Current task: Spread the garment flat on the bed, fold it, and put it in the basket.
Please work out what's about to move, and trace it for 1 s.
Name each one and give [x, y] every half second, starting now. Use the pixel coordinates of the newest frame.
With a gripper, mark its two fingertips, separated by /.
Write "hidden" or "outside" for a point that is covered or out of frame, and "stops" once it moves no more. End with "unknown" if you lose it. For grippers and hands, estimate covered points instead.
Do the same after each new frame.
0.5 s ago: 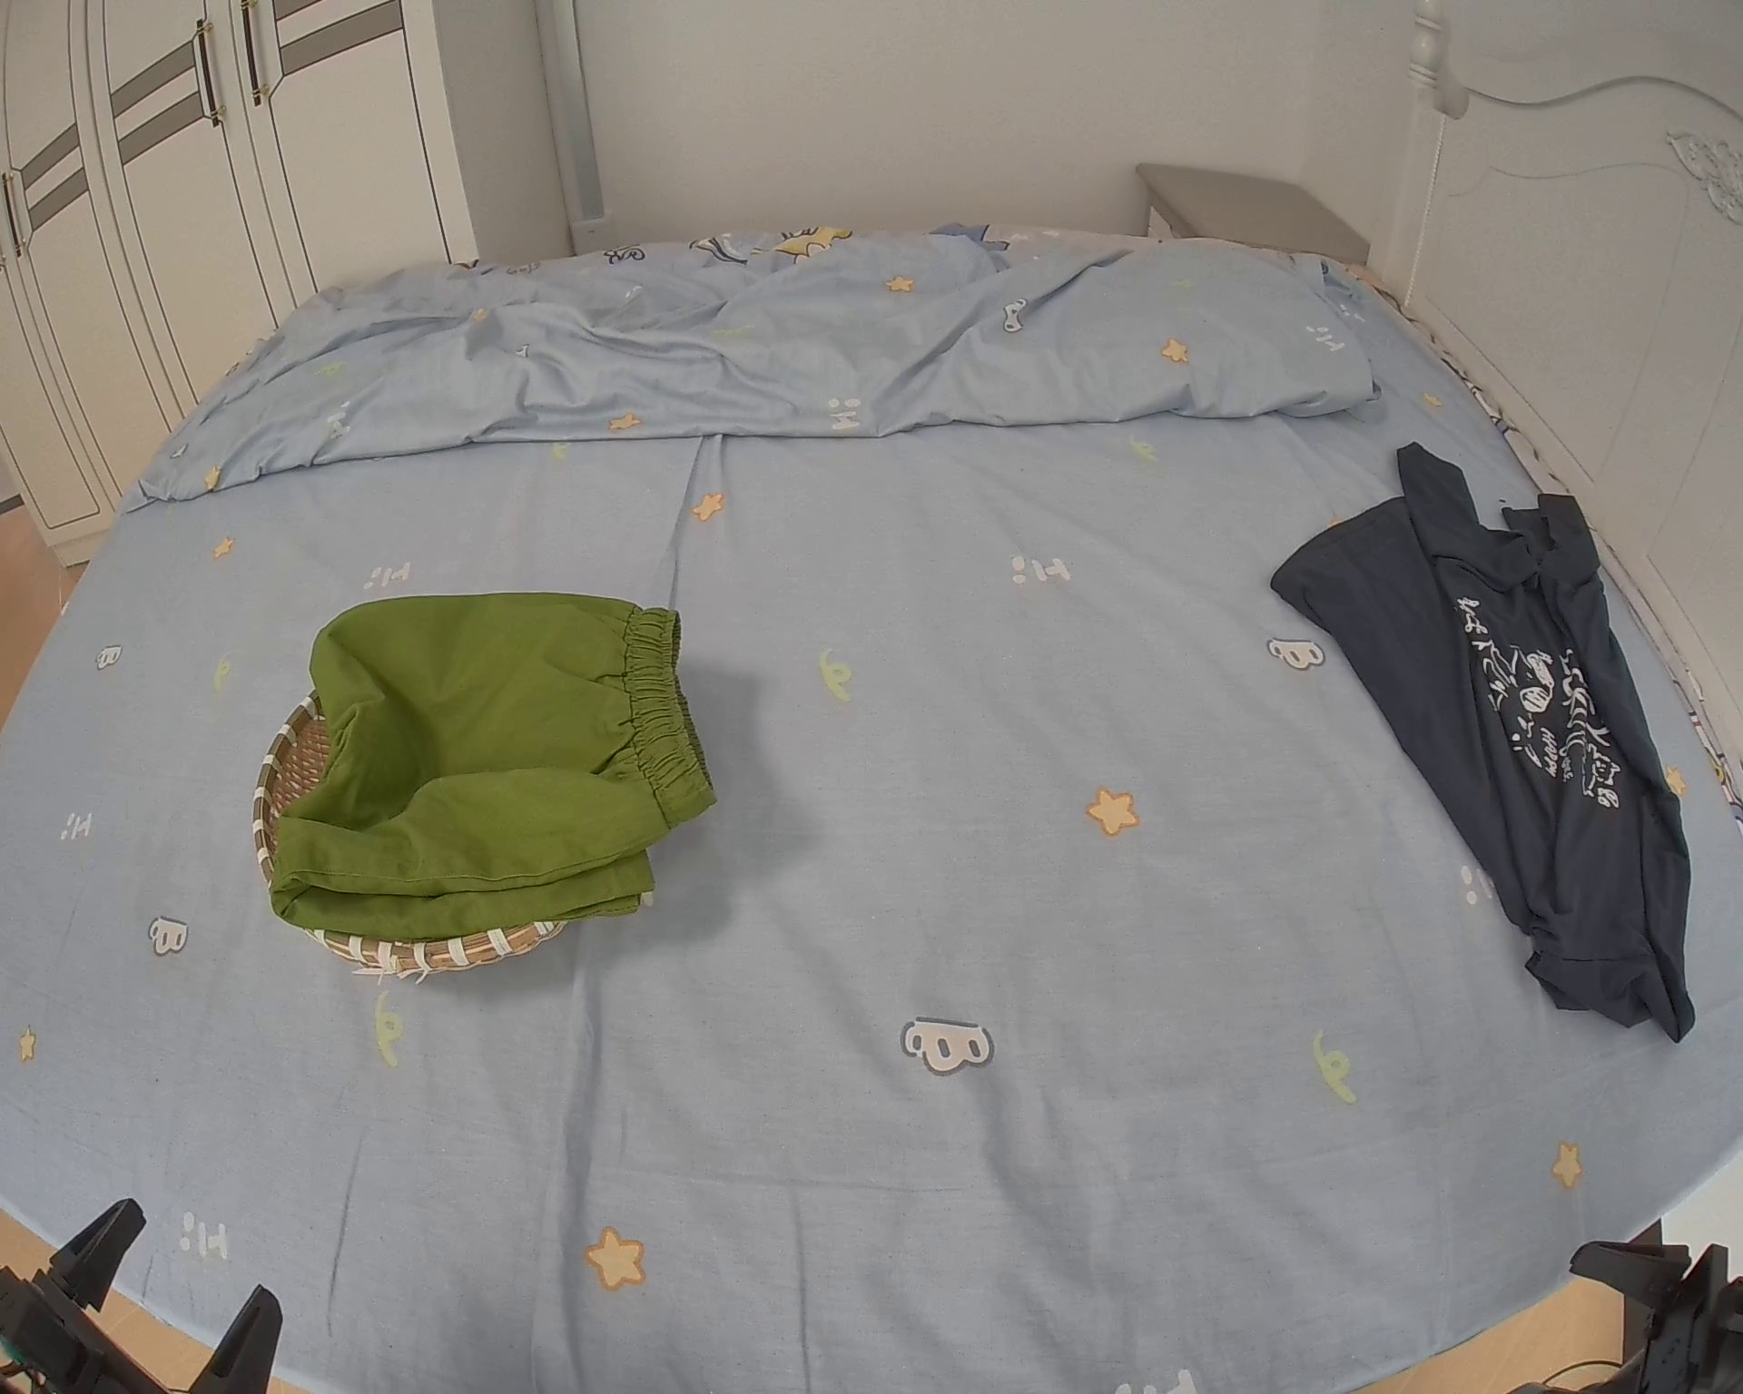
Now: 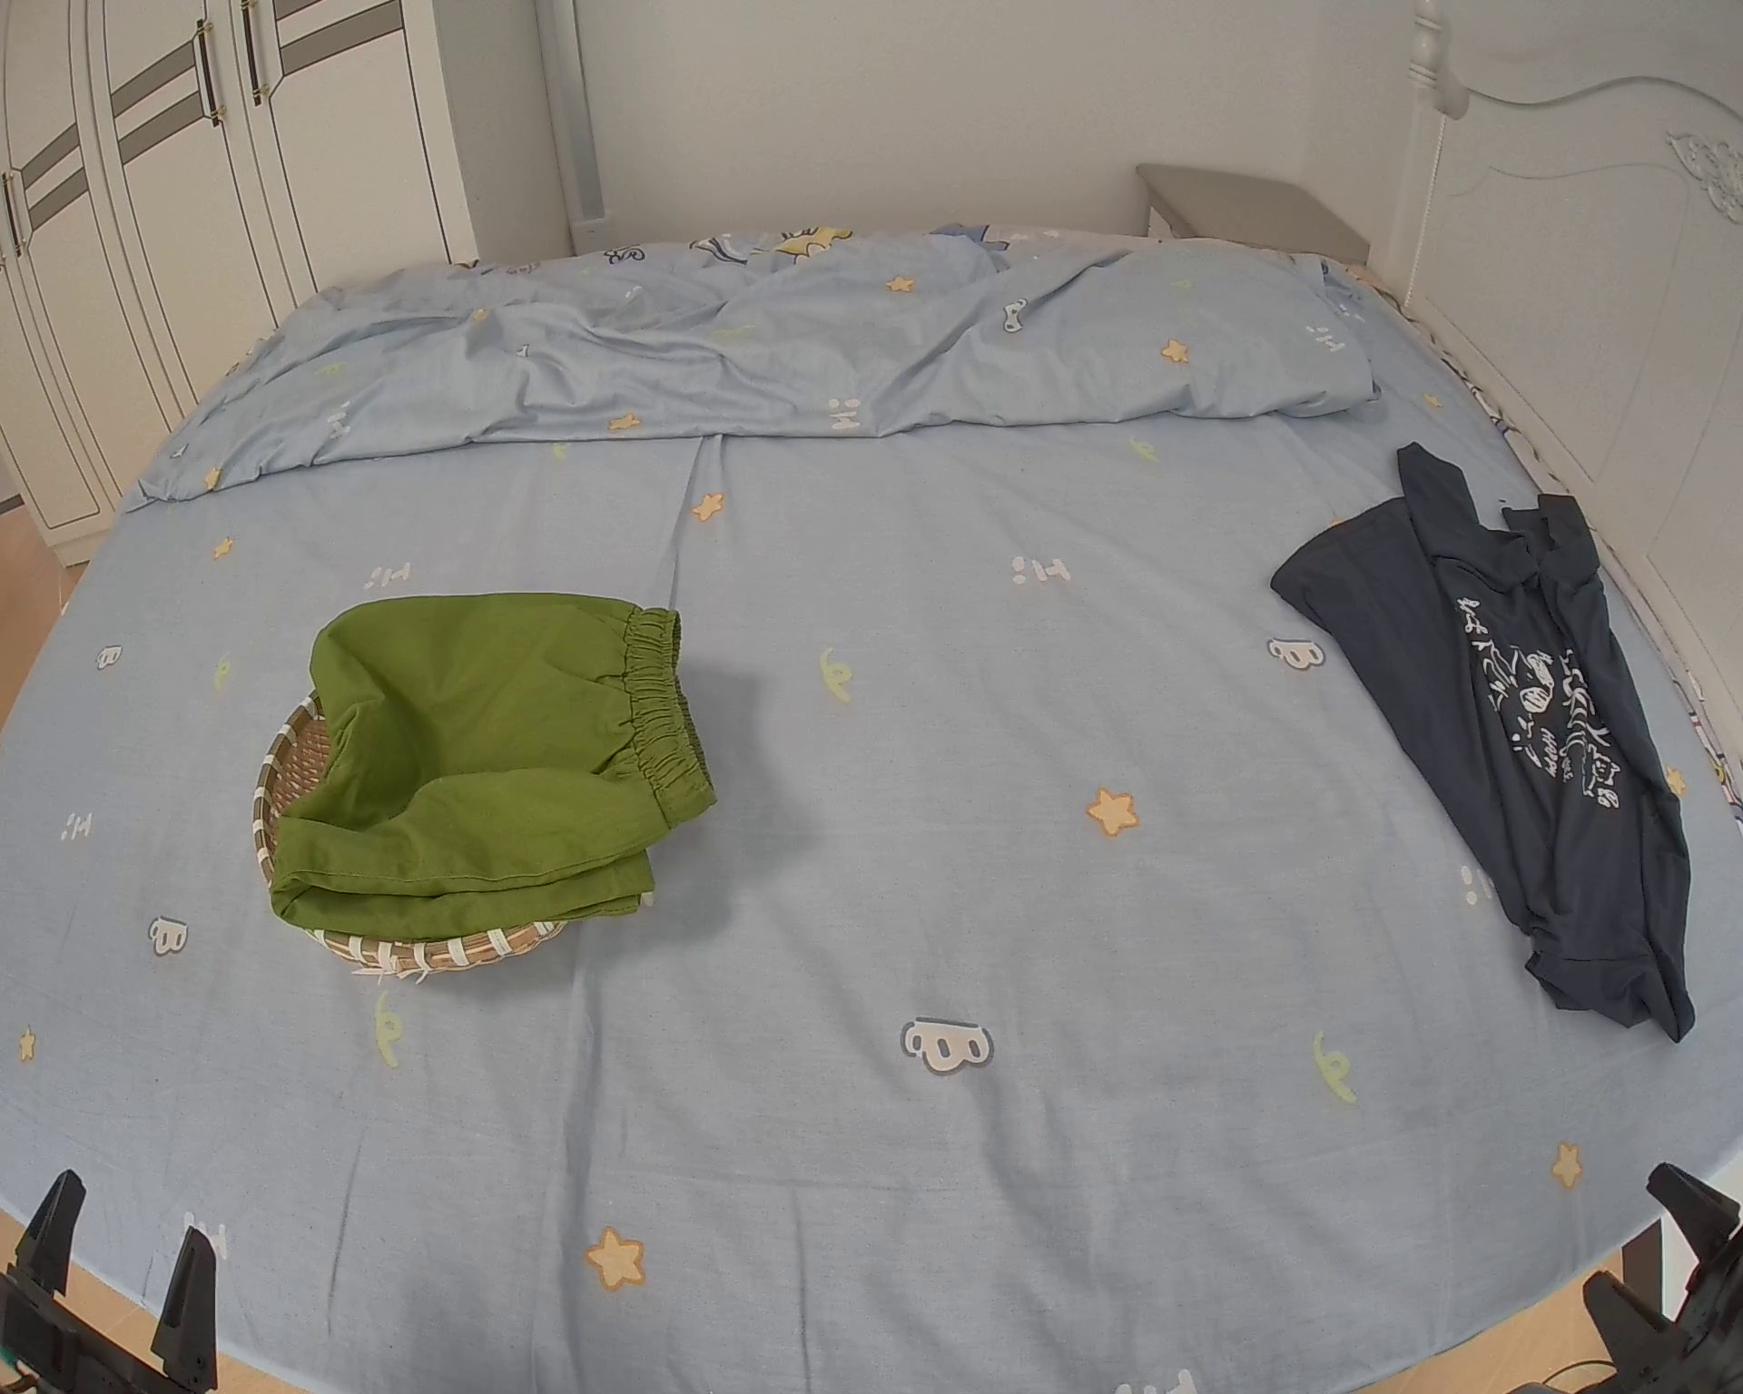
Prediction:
robot's right gripper: [1579, 1285]/[1643, 1179] [1619, 1194]/[1728, 1094] [1646, 1162]/[1736, 1102]

